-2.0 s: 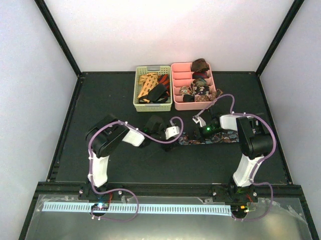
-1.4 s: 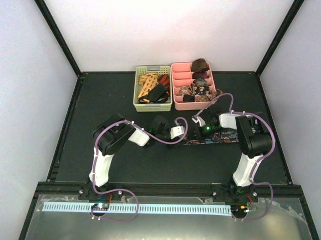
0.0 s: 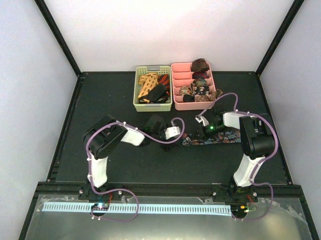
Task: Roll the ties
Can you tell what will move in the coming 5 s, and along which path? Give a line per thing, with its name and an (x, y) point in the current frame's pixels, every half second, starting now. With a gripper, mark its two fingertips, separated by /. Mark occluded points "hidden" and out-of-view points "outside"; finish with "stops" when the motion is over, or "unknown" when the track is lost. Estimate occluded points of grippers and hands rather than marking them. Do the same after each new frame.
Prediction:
dark floral tie: (221, 137) (211, 135) (212, 134) (213, 134) (213, 135) stops
left gripper: (181, 136)/(176, 146) (168, 135)/(163, 147) (173, 136)/(168, 147) (178, 137)/(174, 147) (181, 136)/(177, 146) (182, 136)/(178, 145) (184, 136)/(180, 145) (181, 136)/(176, 146) (183, 136)/(179, 145) stops
right gripper: (196, 134)/(199, 140) (184, 134)/(188, 140) (184, 135)/(188, 140) (184, 135)/(188, 140) (185, 135)/(189, 140) (186, 134)/(190, 139) (188, 134)/(191, 139) (190, 134)/(193, 139) (190, 134)/(194, 139) (193, 133)/(197, 138) (193, 133)/(197, 138)

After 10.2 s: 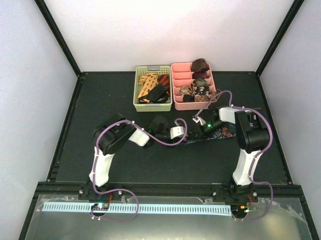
dark floral tie: (211, 135) (209, 136) (208, 138) (206, 139) (206, 140) (206, 140) (207, 140) (205, 139) (203, 137) (199, 135) (200, 135)
left gripper: (186, 136)/(183, 144) (185, 137)/(181, 145) (184, 138)/(180, 146) (181, 137)/(177, 146) (182, 137)/(178, 145) (182, 137)/(178, 145) (183, 137)/(178, 146) (179, 135)/(174, 146) (179, 136)/(174, 148) (177, 136)/(173, 148) (181, 135)/(177, 145)
right gripper: (194, 134)/(198, 139) (197, 128)/(201, 133) (197, 132)/(201, 137) (197, 133)/(200, 138) (194, 128)/(199, 134) (187, 131)/(192, 136) stops

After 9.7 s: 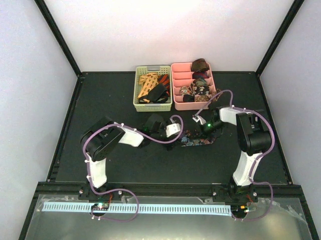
left gripper: (181, 134)/(176, 145) (185, 135)/(180, 145) (188, 136)/(184, 145) (189, 137)/(185, 145) (187, 137)/(180, 147) (187, 136)/(181, 147) (187, 136)/(183, 145) (185, 136)/(181, 145) (185, 136)/(179, 146) stops

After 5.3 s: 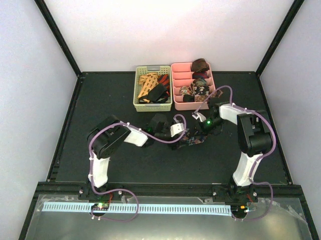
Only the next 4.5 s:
dark floral tie: (192, 139) (182, 138) (182, 137) (184, 138) stops
left gripper: (185, 134)/(180, 146) (174, 134)/(169, 147) (179, 133)/(173, 145) (182, 134)/(176, 145) stops

